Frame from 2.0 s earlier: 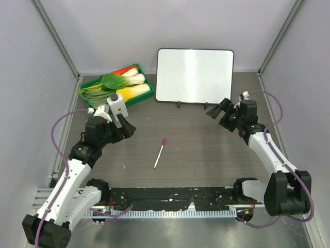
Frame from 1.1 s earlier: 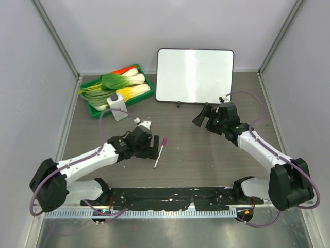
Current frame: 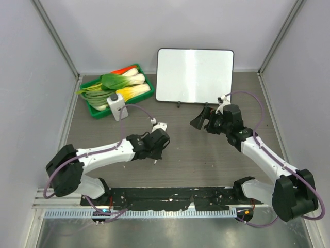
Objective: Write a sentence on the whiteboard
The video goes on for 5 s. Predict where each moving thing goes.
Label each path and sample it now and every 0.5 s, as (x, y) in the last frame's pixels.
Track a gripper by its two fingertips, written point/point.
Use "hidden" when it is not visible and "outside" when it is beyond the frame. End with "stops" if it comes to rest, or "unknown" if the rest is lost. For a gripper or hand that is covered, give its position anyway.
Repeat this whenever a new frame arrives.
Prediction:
white marker with magenta cap: (160, 149) (174, 129) (178, 130) (179, 130) (187, 124) (190, 121) (192, 118) (187, 117) (188, 114) (193, 116) (195, 118)
robot's left gripper: (158, 154)/(159, 154) (172, 135)/(173, 135) (176, 137)/(176, 137) (174, 137)/(177, 138) (163, 131)/(176, 132) (179, 134)/(187, 135) (182, 134)/(183, 134) (178, 132)/(178, 132) (180, 130)/(180, 131) (181, 133)/(182, 134) (182, 135)/(182, 135)
robot's right gripper: (191, 123)/(204, 127) (181, 126)/(186, 126) (175, 129)/(178, 130) (174, 131)/(175, 131) (183, 122)/(183, 123) (185, 119)/(185, 119) (186, 118)/(187, 119) (184, 114)/(191, 119) (184, 114)/(190, 115) (185, 119)/(185, 117) (186, 125)/(185, 123)

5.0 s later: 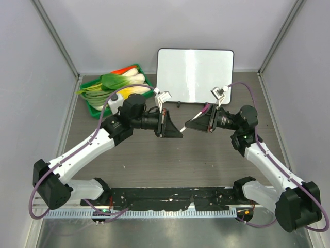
white marker with magenta cap: (195, 118) (195, 118) (195, 118) (201, 117) (206, 117) (208, 116) (210, 115) (213, 114) (216, 115) stops
robot's left gripper: (182, 135)/(182, 135) (183, 134)/(183, 135) (177, 130)/(185, 135) (161, 125)/(175, 129) (147, 132)/(165, 133) (149, 131)/(166, 134) (152, 124)/(169, 127) (164, 117)/(180, 119) (170, 109)/(185, 111) (172, 108)/(183, 110) (176, 106)/(180, 106)
robot's right gripper: (186, 125)/(185, 123) (186, 126)/(186, 125) (186, 125)/(186, 125) (192, 122)/(193, 122) (198, 120)/(199, 121) (199, 120)/(200, 121) (201, 119)/(202, 120) (204, 118)/(205, 119) (207, 119)/(208, 120) stops

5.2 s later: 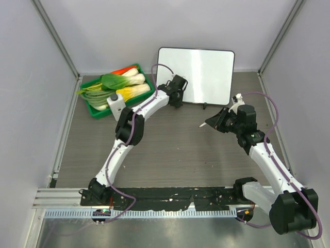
black-framed whiteboard: (195, 76) (195, 79) (195, 90) (191, 105) (190, 116) (191, 127) (192, 132) stops
robot's left gripper: (178, 106)/(179, 106) (178, 108)/(180, 109) (178, 122)/(179, 122) (173, 138)/(175, 138) (173, 153)/(174, 153) (174, 165)/(176, 165) (175, 169)/(177, 169) (174, 183)/(182, 186) (169, 167)/(185, 174) (164, 130)/(181, 132) (135, 112)/(151, 108)

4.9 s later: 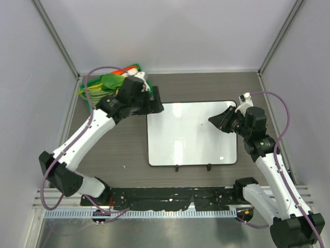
white marker with magenta cap: (218, 115) (215, 116) (214, 115) (214, 115) (212, 114) (202, 112) (196, 110) (197, 110) (200, 110) stops
robot's left gripper: (146, 110)/(163, 108) (130, 129)/(143, 121) (128, 121)/(139, 114) (126, 122)/(139, 114) (130, 125)/(142, 119) (131, 130)/(143, 124) (132, 133)/(144, 127) (134, 134)/(145, 128) (140, 132)/(150, 126) (143, 132)/(151, 126) (147, 131)/(155, 126)
robot's right gripper: (210, 119)/(212, 120) (207, 119)/(209, 119) (206, 118)/(208, 119) (206, 118)/(208, 118) (206, 117)/(208, 117) (194, 117)/(195, 117) (188, 113)/(190, 113) (190, 114)/(192, 114) stops

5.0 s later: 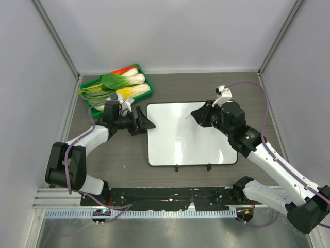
white marker with magenta cap: (200, 110) (200, 111) (199, 111) (197, 111) (189, 110) (181, 107) (175, 107) (170, 108) (166, 110) stops
robot's left gripper: (147, 131)/(155, 126) (152, 128)/(157, 124) (154, 128)/(157, 126) (154, 129)/(156, 128) (154, 130)/(156, 129) (154, 132)/(157, 132) stops
robot's right gripper: (192, 113)/(194, 113) (192, 115)/(194, 115) (191, 116)/(193, 116) (190, 117)/(192, 117) (181, 115)/(183, 115) (173, 111)/(175, 110) (168, 108)/(170, 108) (160, 110)/(162, 109) (157, 113)/(159, 113) (159, 116)/(161, 116) (161, 115)/(163, 114)

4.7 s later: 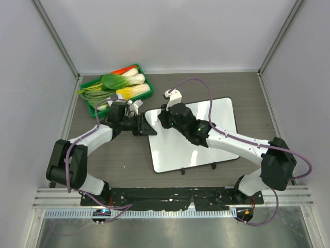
white marker with magenta cap: (166, 112) (168, 112) (169, 112) (169, 114) (170, 117) (171, 119) (174, 117) (183, 117) (185, 117) (184, 116) (181, 115)
robot's left gripper: (154, 134)/(157, 133) (154, 134)/(157, 133) (155, 135)/(157, 134) (155, 135)/(157, 134) (155, 135)/(157, 134) (155, 135)/(157, 134) (151, 136)/(158, 135) (143, 128)/(152, 127) (144, 120)/(147, 119) (149, 119)/(150, 118) (153, 122)/(153, 122)
robot's right gripper: (160, 116)/(162, 115) (163, 114)/(165, 114) (163, 116)/(165, 115) (162, 116)/(164, 115) (163, 120)/(165, 119) (165, 126)/(167, 125) (164, 122)/(166, 121) (177, 118)/(179, 118) (178, 121)/(180, 121) (175, 121)/(177, 121) (171, 121)/(173, 120)

